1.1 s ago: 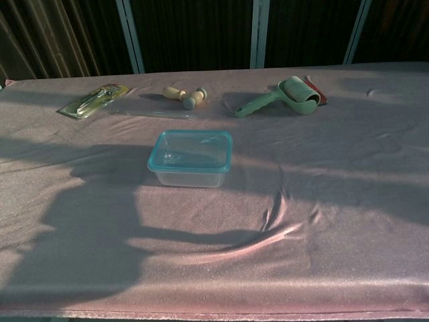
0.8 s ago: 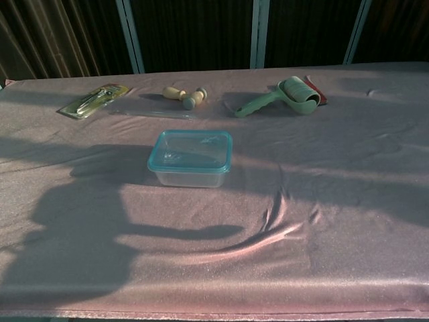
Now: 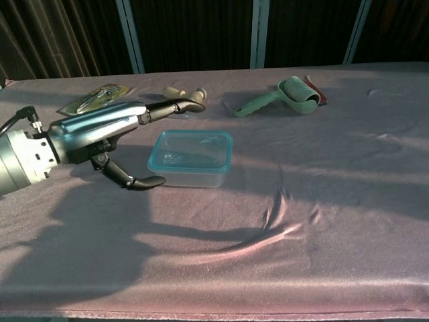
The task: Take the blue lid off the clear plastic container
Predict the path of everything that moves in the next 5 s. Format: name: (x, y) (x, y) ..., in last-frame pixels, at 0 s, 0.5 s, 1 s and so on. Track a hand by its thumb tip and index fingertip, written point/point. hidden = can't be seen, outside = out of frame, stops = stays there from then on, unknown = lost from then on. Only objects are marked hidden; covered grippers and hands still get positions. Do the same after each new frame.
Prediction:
blue plastic lid: (191, 151) (191, 151) (192, 150) (192, 148) (198, 152) (206, 160) (208, 164) (209, 164) (208, 164) (208, 163) (208, 160)
clear plastic container: (191, 160) (191, 160) (191, 159) (191, 156) (197, 161) (205, 169) (208, 172) stops
left robot hand: (165, 180)/(204, 109) (186, 174)/(218, 118) (182, 176)/(214, 126) (177, 173)/(208, 127) (183, 179)/(212, 130) (191, 189)/(220, 137) (194, 194)/(222, 140) (194, 195)/(222, 140) stops
right robot hand: outside outside outside outside outside (344, 207)/(303, 156) (265, 196)/(248, 169) (242, 195)/(230, 173) (229, 193)/(222, 174) (232, 189)/(225, 170) (235, 183)/(228, 165)

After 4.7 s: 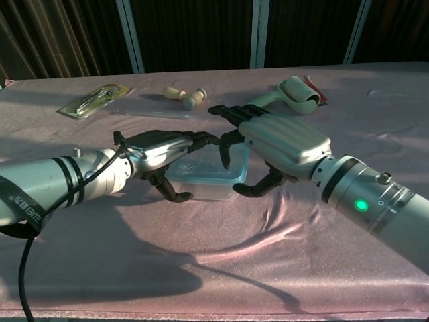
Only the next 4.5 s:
blue plastic lid: (208, 162) (208, 159) (206, 159) (205, 158) (205, 150) (206, 138) (225, 117) (275, 91) (315, 129) (308, 157)
clear plastic container: (208, 172) (208, 172) (207, 174) (206, 176) (209, 174) (207, 168) (215, 178) (221, 186) stops
left robot hand: (192, 195)/(221, 143) (192, 197)/(221, 144) (191, 199)/(219, 143) (191, 201)/(219, 143) (194, 198)/(221, 139) (191, 190)/(218, 129) (183, 184)/(207, 127) (166, 177)/(190, 123) (131, 172)/(157, 117) (64, 206)/(98, 145)
right robot hand: (234, 187)/(227, 168) (236, 181)/(229, 163) (228, 174)/(224, 163) (222, 165)/(221, 159) (226, 147)/(225, 141) (237, 129)/(237, 124) (261, 109)/(261, 103) (314, 90)/(314, 84) (348, 127)/(347, 122) (361, 197)/(318, 127)

